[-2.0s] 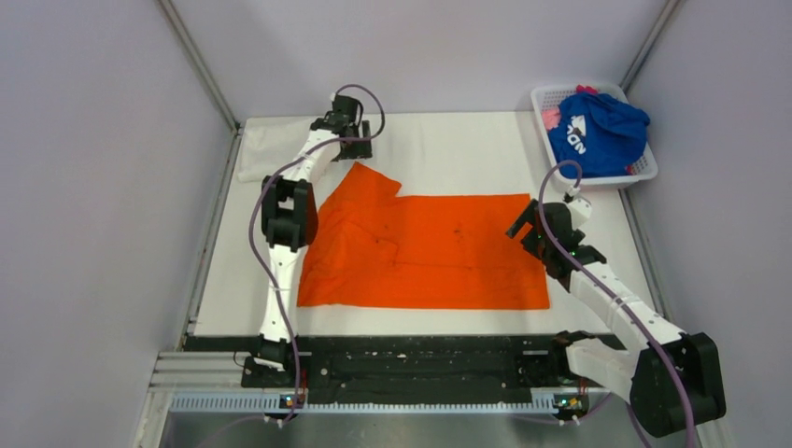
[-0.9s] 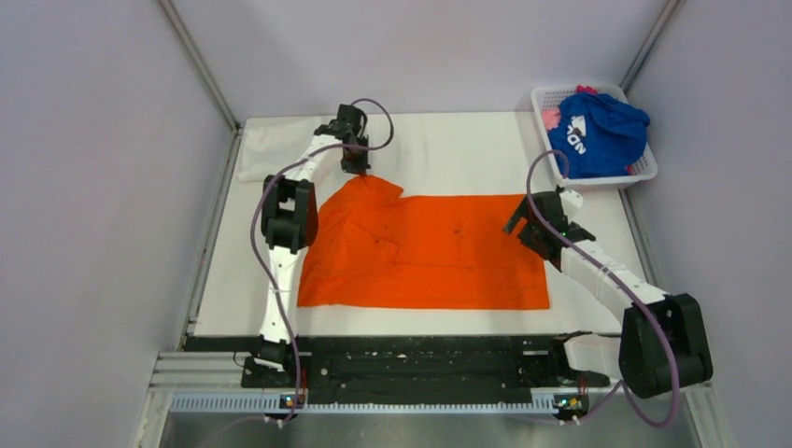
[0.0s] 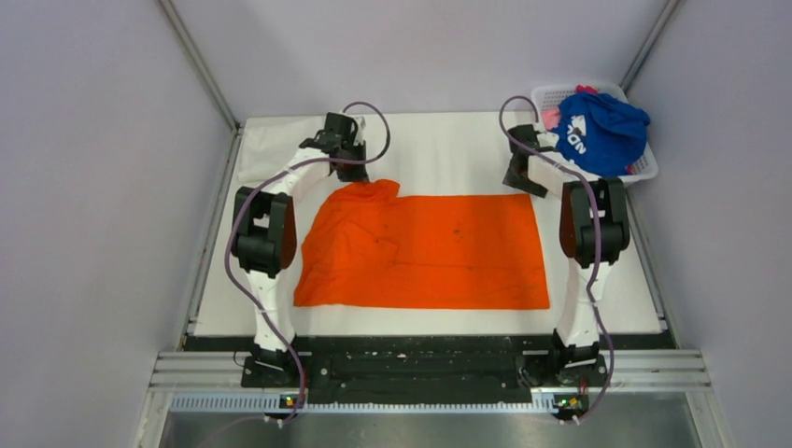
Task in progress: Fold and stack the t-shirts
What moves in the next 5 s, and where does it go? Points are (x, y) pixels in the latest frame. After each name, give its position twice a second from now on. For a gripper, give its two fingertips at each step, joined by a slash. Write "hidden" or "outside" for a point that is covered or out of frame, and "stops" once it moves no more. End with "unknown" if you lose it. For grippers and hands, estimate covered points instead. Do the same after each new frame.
orange t-shirt: (418, 249) (418, 249) (418, 249) (419, 252) (422, 260) (422, 267) (422, 268) (423, 267) (433, 256) (441, 240) (434, 231)
robot's left gripper: (367, 180)/(367, 180) (367, 180)/(367, 180) (367, 181)/(367, 181) (364, 190)/(364, 190) (349, 223)/(349, 223) (340, 250)/(340, 250) (336, 275)/(337, 274) (323, 282)/(354, 269) (361, 262)/(386, 246) (410, 173)/(432, 158) (428, 144)/(442, 126)
robot's right gripper: (518, 187)/(539, 194) (522, 192)/(529, 195) (526, 199)/(527, 199) (523, 203)/(523, 203) (532, 218)/(533, 218) (533, 233)/(533, 233) (537, 238)/(539, 239) (525, 228)/(560, 244) (473, 242)/(503, 251) (443, 274)/(473, 275) (406, 297)/(433, 286)

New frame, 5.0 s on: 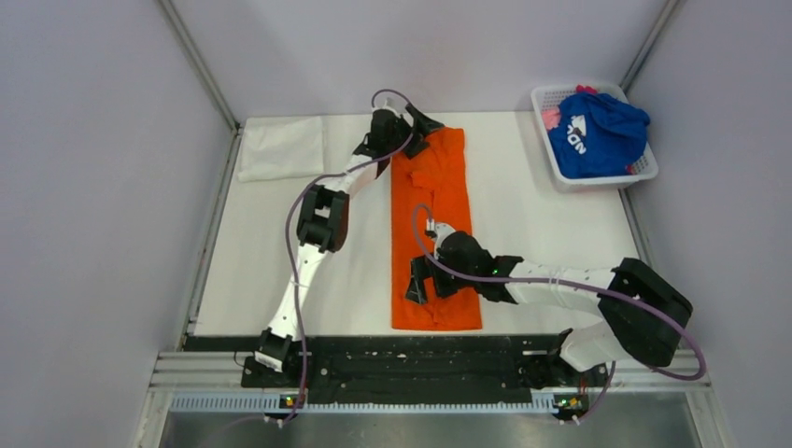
orange t-shirt: (433, 230) (433, 230) (433, 230) (433, 230) (433, 230) (433, 225) (432, 203) (431, 194) stops
robot's left gripper: (427, 143)/(441, 125) (424, 138)/(445, 123) (390, 254)/(420, 250) (383, 320)/(405, 317) (404, 324)/(404, 324) (413, 306)/(413, 306) (401, 250)/(401, 250) (400, 215)/(400, 215) (398, 206)/(398, 206) (387, 196)/(407, 187) (375, 199)/(400, 186)
robot's right gripper: (406, 296)/(433, 285) (436, 260)/(467, 257) (462, 303)/(492, 306) (468, 316)/(482, 318) (473, 318)/(476, 319) (468, 299)/(469, 299) (464, 245)/(464, 245) (469, 206)/(469, 206) (467, 197)/(467, 197) (461, 183)/(468, 186) (463, 190)/(489, 202)

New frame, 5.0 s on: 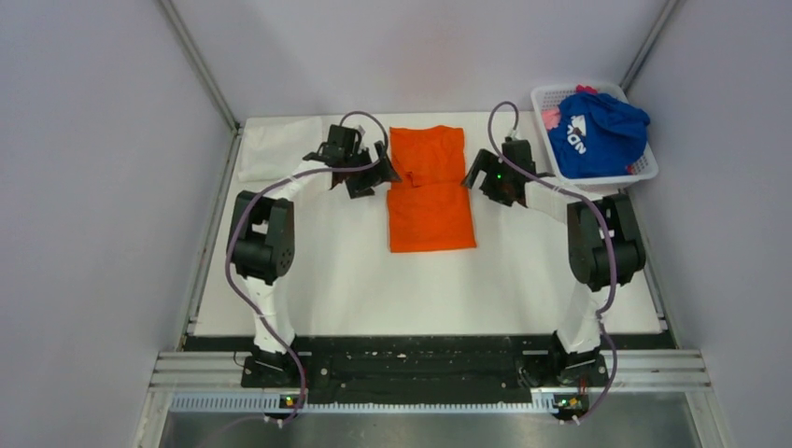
orange t-shirt: (431, 189) (431, 189) (431, 189) (431, 189) (425, 217) (421, 225) (423, 223) (425, 218) (424, 214) stops
robot's left gripper: (376, 193)/(401, 180) (377, 250)/(400, 241) (390, 251)/(399, 247) (397, 248)/(397, 248) (386, 259)/(386, 259) (380, 238)/(380, 238) (383, 197)/(383, 197) (389, 181)/(389, 181) (388, 176)/(388, 176) (365, 194)/(389, 181) (384, 207)/(399, 202)
robot's right gripper: (462, 184)/(488, 196) (466, 234)/(489, 244) (468, 240)/(476, 244) (468, 244)/(470, 245) (460, 273)/(460, 273) (456, 261)/(456, 261) (463, 217)/(463, 217) (468, 197)/(468, 197) (465, 186)/(468, 188) (468, 181)/(494, 195) (481, 206)/(508, 220)

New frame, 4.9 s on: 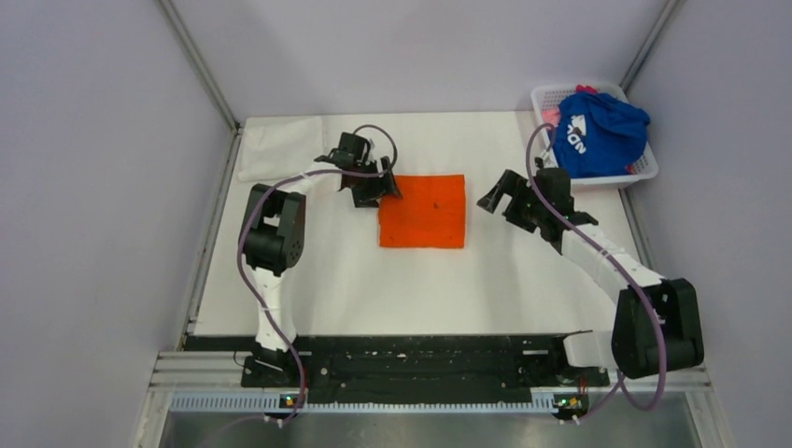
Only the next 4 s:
orange t-shirt: (423, 212) (416, 209) (378, 179) (337, 147) (314, 129) (308, 126) (302, 128) (295, 136) (288, 141)
robot's left gripper: (379, 206)/(401, 197) (386, 203)/(386, 203) (342, 155)/(342, 155) (305, 121)/(305, 121) (301, 108)/(301, 108) (290, 89)/(290, 89) (289, 103)/(289, 103) (263, 121)/(263, 121) (237, 133)/(266, 125)
robot's right gripper: (480, 202)/(506, 216) (487, 208)/(515, 221) (499, 207)/(529, 222) (503, 206)/(533, 221) (502, 210)/(532, 225) (501, 216)/(531, 232) (503, 215)/(534, 231) (506, 217)/(537, 232) (506, 222)/(538, 237)

